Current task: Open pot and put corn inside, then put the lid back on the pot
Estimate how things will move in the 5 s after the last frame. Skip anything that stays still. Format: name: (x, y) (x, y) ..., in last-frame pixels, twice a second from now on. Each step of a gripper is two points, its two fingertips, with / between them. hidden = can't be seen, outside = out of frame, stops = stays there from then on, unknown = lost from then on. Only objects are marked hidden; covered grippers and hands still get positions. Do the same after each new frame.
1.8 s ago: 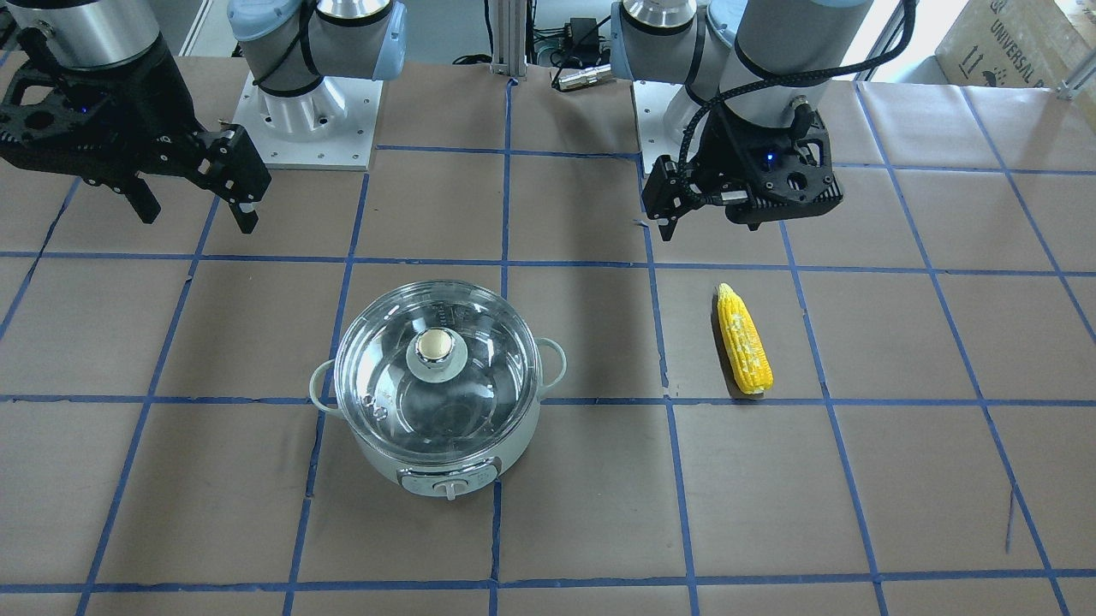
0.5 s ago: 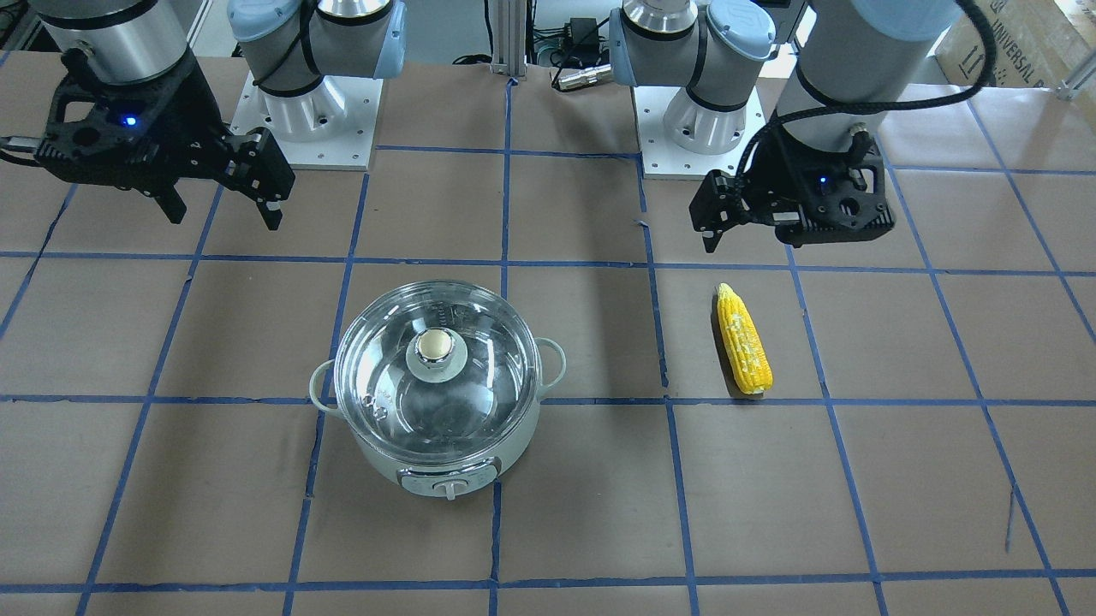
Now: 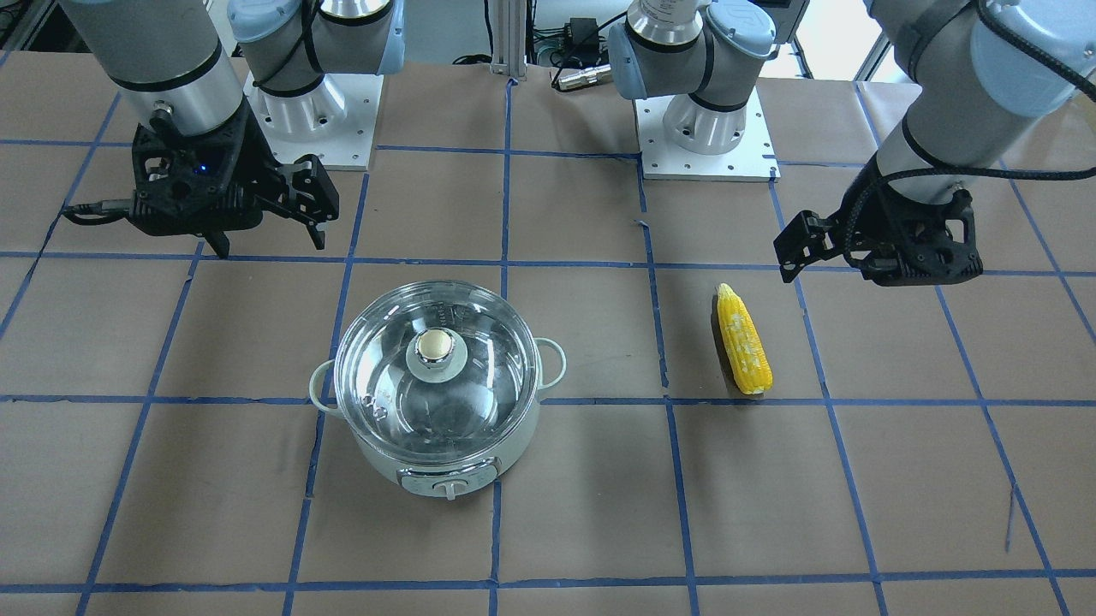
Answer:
yellow corn cob: (743, 341) (743, 341) (743, 341) (743, 341) (743, 341) (743, 341) (745, 341) (746, 342) (756, 332) (772, 315) (786, 299)
robot's left gripper: (859, 273)/(786, 277) (830, 294)/(766, 306) (819, 302)/(757, 314) (810, 322)/(751, 333) (801, 326)/(744, 338) (784, 348)/(729, 360) (776, 358)/(727, 369) (766, 369)/(741, 374) (773, 366)/(758, 369) (791, 349)/(776, 352) (804, 331)/(788, 334)
robot's right gripper: (321, 248)/(232, 255) (378, 282)/(294, 297) (436, 311)/(354, 321) (452, 341)/(371, 342) (468, 350)/(391, 349) (468, 345)/(393, 343) (464, 344)/(395, 342) (456, 347)/(407, 345) (458, 346)/(418, 344) (459, 343)/(419, 342) (439, 317)/(395, 318)

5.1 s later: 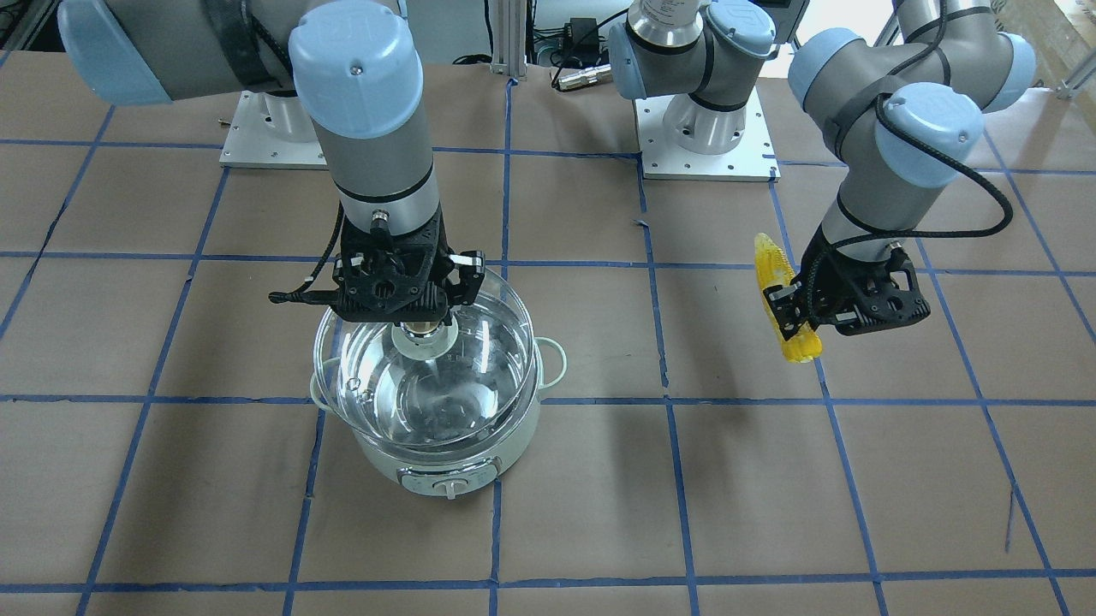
glass pot lid with knob: (425, 352) (357, 270) (289, 187) (273, 177) (269, 184) (269, 187) (272, 188) (274, 188) (276, 188) (279, 190) (302, 222)
yellow corn cob: (786, 299) (706, 284) (626, 268) (553, 305) (483, 354) (450, 376) (447, 381) (452, 386) (457, 391) (462, 391) (466, 388)
robot's left gripper: (807, 328)/(791, 331) (777, 310)/(759, 313) (654, 299)/(635, 303) (570, 331)/(552, 336) (501, 386)/(482, 392) (461, 402)/(441, 407) (460, 401)/(441, 406) (465, 409)/(445, 414) (494, 402)/(420, 421) (519, 417)/(442, 429) (604, 438)/(524, 441)
robot's right gripper: (429, 311)/(384, 311) (314, 227)/(264, 229) (291, 137)/(241, 139) (303, 140)/(256, 142) (296, 149)/(248, 151) (293, 150)/(244, 151) (295, 149)/(247, 151) (296, 149)/(248, 151) (294, 147)/(246, 148) (300, 154)/(252, 155) (318, 194)/(273, 196)

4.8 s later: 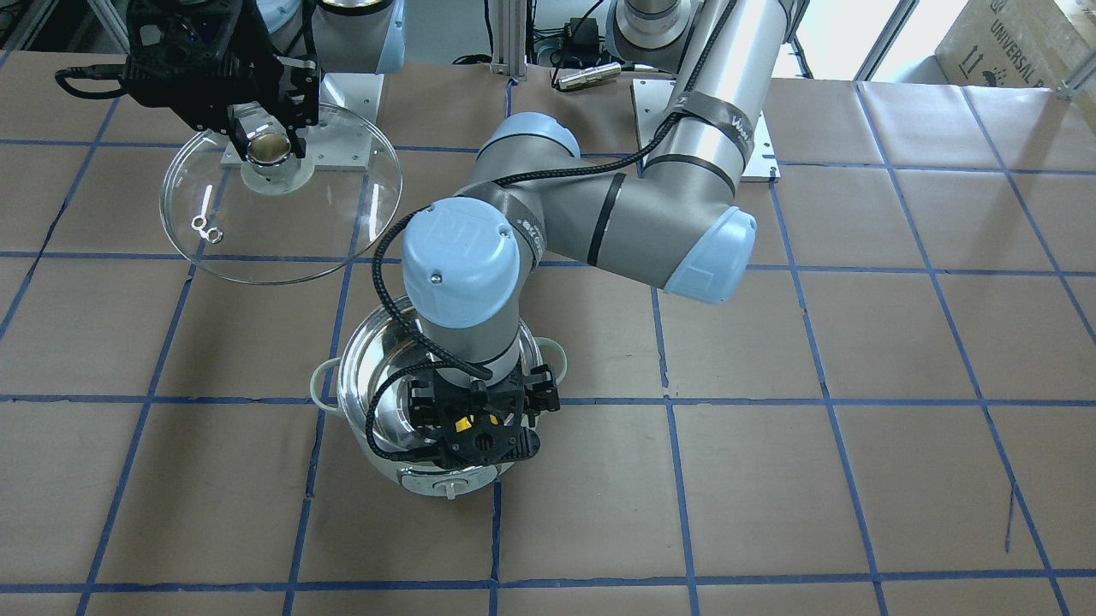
glass pot lid with knob: (281, 193) (336, 269) (391, 344) (418, 365) (432, 370) stops
robot's left gripper: (563, 434)/(484, 439) (687, 414)/(607, 414) (823, 336)/(747, 334) (857, 297)/(781, 294) (838, 296)/(764, 295) (795, 296)/(720, 295) (773, 293)/(698, 293) stops
robot's right gripper: (305, 171)/(258, 173) (364, 242)/(321, 245) (411, 313)/(367, 318) (442, 339)/(400, 345) (448, 342)/(407, 348) (447, 346)/(406, 351) (448, 345)/(408, 350) (460, 342)/(420, 347) (459, 337)/(418, 343) (455, 344)/(376, 354) (352, 328)/(263, 331)

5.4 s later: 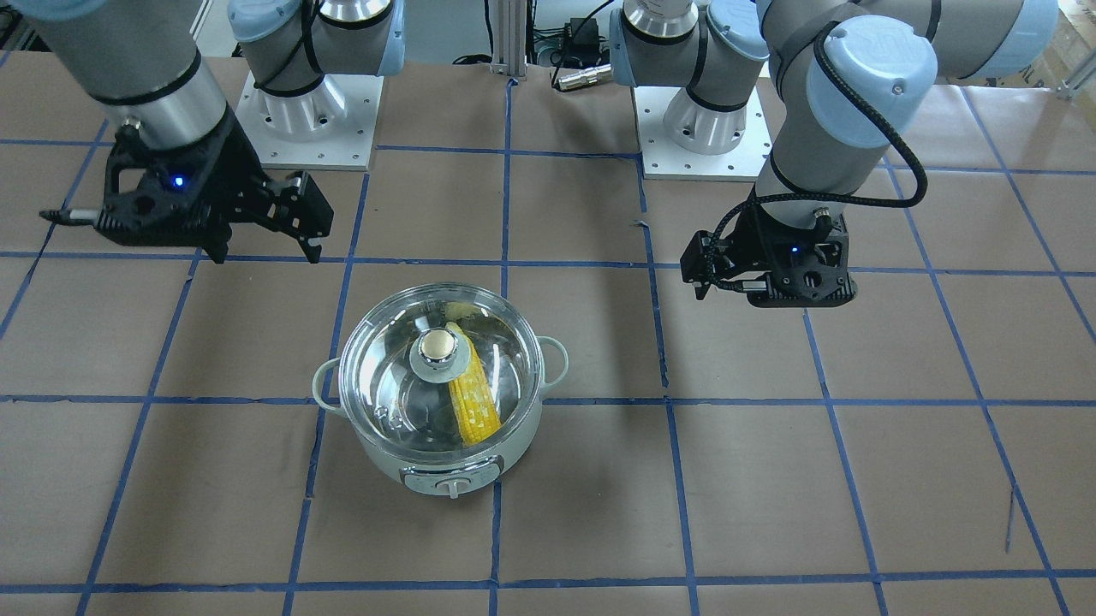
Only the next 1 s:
robot's right gripper: (314, 261)/(227, 260) (313, 194)/(228, 191) (307, 187)/(220, 184)

